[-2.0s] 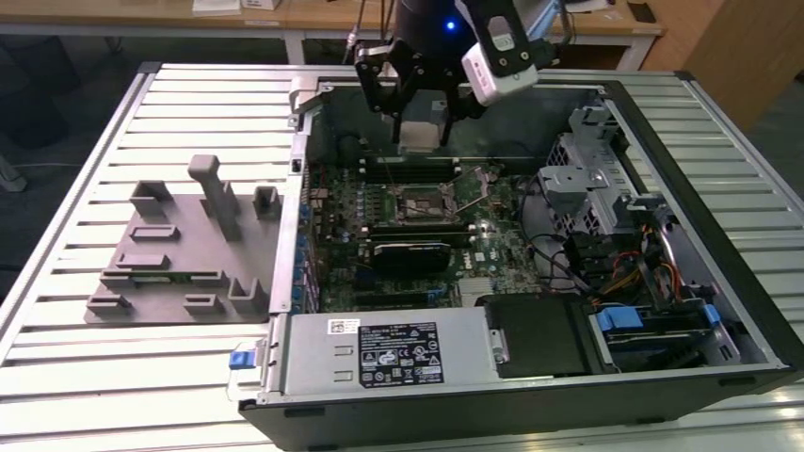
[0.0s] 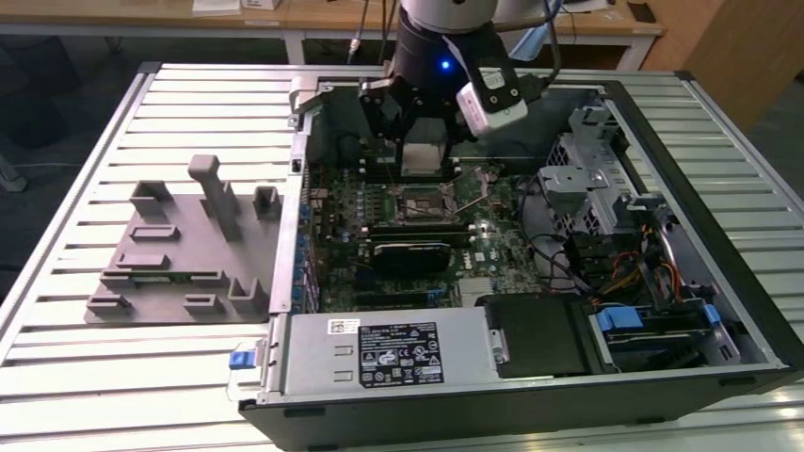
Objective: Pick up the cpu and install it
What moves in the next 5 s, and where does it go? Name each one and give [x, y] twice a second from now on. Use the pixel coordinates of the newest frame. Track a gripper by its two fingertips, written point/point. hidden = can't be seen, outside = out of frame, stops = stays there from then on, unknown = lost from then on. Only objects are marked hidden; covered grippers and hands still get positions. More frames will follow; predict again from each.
silver square CPU: [421, 158] [420, 163] [420, 168] [419, 173] [418, 177] [419, 179] [420, 180] [422, 181] stops
gripper: [439, 169]/[402, 168] [438, 174]/[401, 173] [437, 179]/[401, 178] [436, 184]/[401, 183] [436, 188]/[400, 187] [436, 189]/[401, 188] [436, 190]/[401, 190] [438, 191]/[404, 190] [440, 191]/[406, 190] stops

